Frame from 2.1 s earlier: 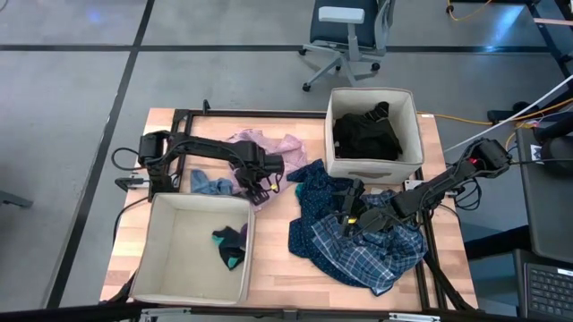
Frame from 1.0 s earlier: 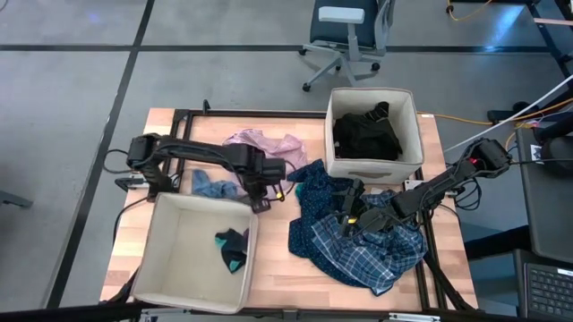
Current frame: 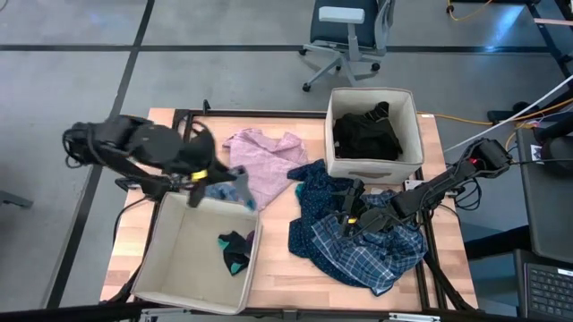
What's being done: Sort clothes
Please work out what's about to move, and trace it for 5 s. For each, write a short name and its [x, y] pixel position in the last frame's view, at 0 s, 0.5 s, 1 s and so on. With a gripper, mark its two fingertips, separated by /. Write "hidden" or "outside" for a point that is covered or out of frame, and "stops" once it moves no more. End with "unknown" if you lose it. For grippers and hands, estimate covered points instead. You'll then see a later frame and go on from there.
grey sock with teal toe: [243, 186] [235, 202] [228, 219] [220, 235] [226, 234] [230, 233] [227, 233] stops
robot's left gripper: [238, 176]/[238, 177] [223, 208]/[223, 208] [222, 218]/[222, 219] [221, 212]/[224, 217] [238, 201]/[239, 211] [278, 200]/[278, 212] [261, 205]/[262, 215] [269, 195]/[269, 207] [287, 193]/[286, 206] stops
robot's right gripper: [324, 208]/[329, 194] [324, 206]/[330, 192] [325, 206]/[330, 192] [325, 206]/[330, 192] [325, 206]/[330, 192] [325, 206]/[330, 192] [325, 206]/[330, 192] [325, 206]/[330, 192] [324, 208]/[328, 194] [333, 228]/[333, 213] [362, 243]/[362, 229]

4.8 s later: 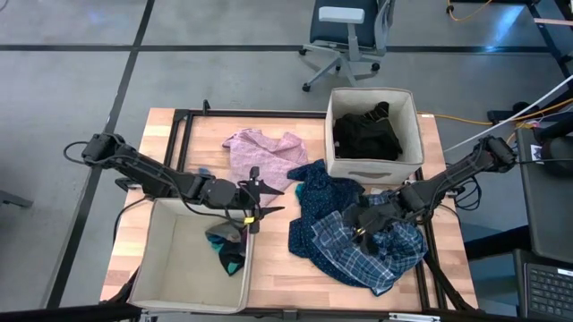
robot's left gripper: [284, 195]/[284, 208] [284, 194]/[284, 207] [284, 194]/[284, 207] [284, 194]/[284, 207] [284, 194]/[284, 207] [287, 176]/[288, 189] [286, 174]/[286, 186] [289, 181]/[288, 194] [293, 195]/[292, 207] [290, 205]/[288, 216] [290, 205]/[289, 216]
robot's right gripper: [347, 242]/[346, 227] [374, 237]/[376, 223] [367, 242]/[368, 227] [363, 240]/[364, 226] [359, 231]/[360, 221] [352, 217]/[352, 216] [342, 207]/[342, 207] [325, 197]/[325, 197] [321, 215]/[322, 209] [363, 246]/[367, 226] [354, 240]/[358, 223]

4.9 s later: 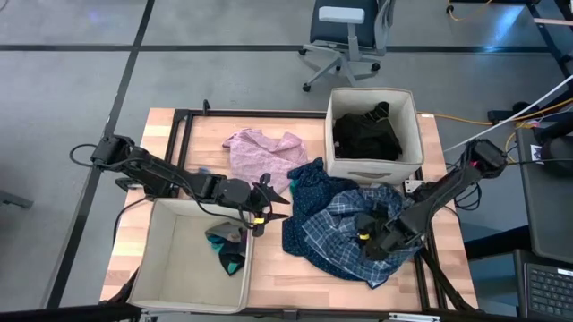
blue plaid shirt: [363, 234] [363, 233] [351, 218] [333, 206] [321, 196] [318, 194] [321, 194] [321, 195] [321, 197] [315, 195] [305, 191]
navy polka-dot shirt: [322, 219] [322, 219] [321, 218] [315, 213] stops
robot's left gripper: [290, 205]/[289, 216] [290, 203]/[289, 215] [289, 204]/[288, 216] [276, 199]/[274, 211] [285, 210]/[283, 222] [306, 213]/[305, 225] [310, 206]/[310, 217] [304, 196]/[305, 208] [309, 209]/[309, 211] [301, 212]/[301, 212] [298, 211]/[298, 216]
robot's right gripper: [355, 240]/[360, 223] [356, 229]/[356, 228] [354, 216]/[354, 215] [343, 203]/[344, 202] [335, 192]/[335, 191] [330, 190]/[331, 189] [330, 191]/[331, 190] [330, 193]/[330, 192] [328, 195]/[329, 194] [327, 190]/[327, 188] [340, 171]/[340, 169]

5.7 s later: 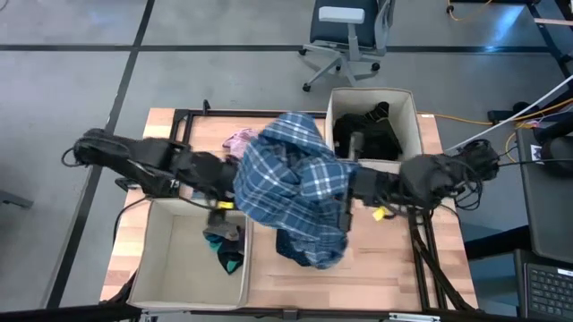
blue plaid shirt: [293, 185] [261, 166] [247, 157] [212, 206] [213, 223] [222, 238] [228, 242] [230, 241] [231, 240] [233, 240] [232, 236]
robot's left gripper: [251, 199]/[250, 209] [207, 169]/[205, 179] [199, 160]/[197, 171] [197, 160]/[194, 170] [197, 160]/[194, 170] [198, 159]/[196, 170] [212, 172]/[211, 183] [236, 205]/[234, 215] [235, 216]/[234, 226] [247, 225]/[246, 234] [244, 228]/[244, 229]
robot's right gripper: [304, 175]/[304, 174] [277, 156]/[277, 154] [253, 141]/[253, 139] [195, 199]/[195, 198] [205, 215]/[205, 214] [215, 232]/[214, 215] [269, 237]/[270, 218] [314, 231]/[317, 219] [317, 231]/[321, 220] [307, 233]/[311, 222] [306, 231]/[310, 221]

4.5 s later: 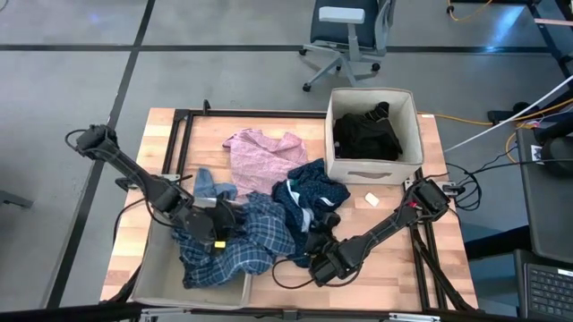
blue plaid shirt: [233, 240] [232, 236] [231, 232] [232, 223] [232, 236] [234, 239] [232, 239] stops
robot's left gripper: [247, 225]/[246, 234] [244, 228]/[244, 229] [218, 206]/[218, 206] [178, 184]/[178, 184] [171, 227]/[171, 227] [184, 250]/[184, 250] [187, 241]/[189, 246] [175, 250]/[176, 259] [221, 218]/[218, 231] [264, 207]/[263, 220] [269, 210]/[268, 222]

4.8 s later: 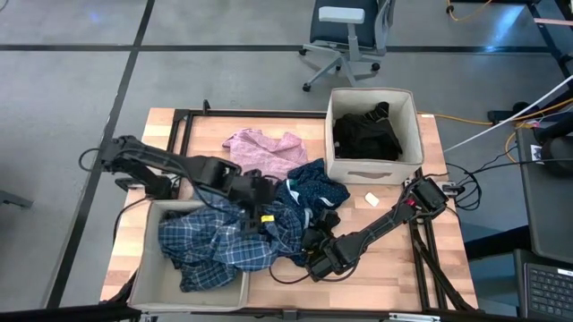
blue plaid shirt: [229, 240] [228, 240] [228, 241] [226, 237] [213, 241] [203, 247] [203, 249] [203, 250] [203, 252] stops
robot's left gripper: [268, 205]/[268, 217] [270, 209]/[269, 221] [266, 213]/[265, 213] [239, 205]/[239, 205] [175, 230]/[175, 230] [172, 256]/[172, 256] [176, 253]/[178, 257] [181, 242]/[180, 249] [226, 234]/[225, 245] [227, 242]/[227, 252] [227, 247]/[227, 256]

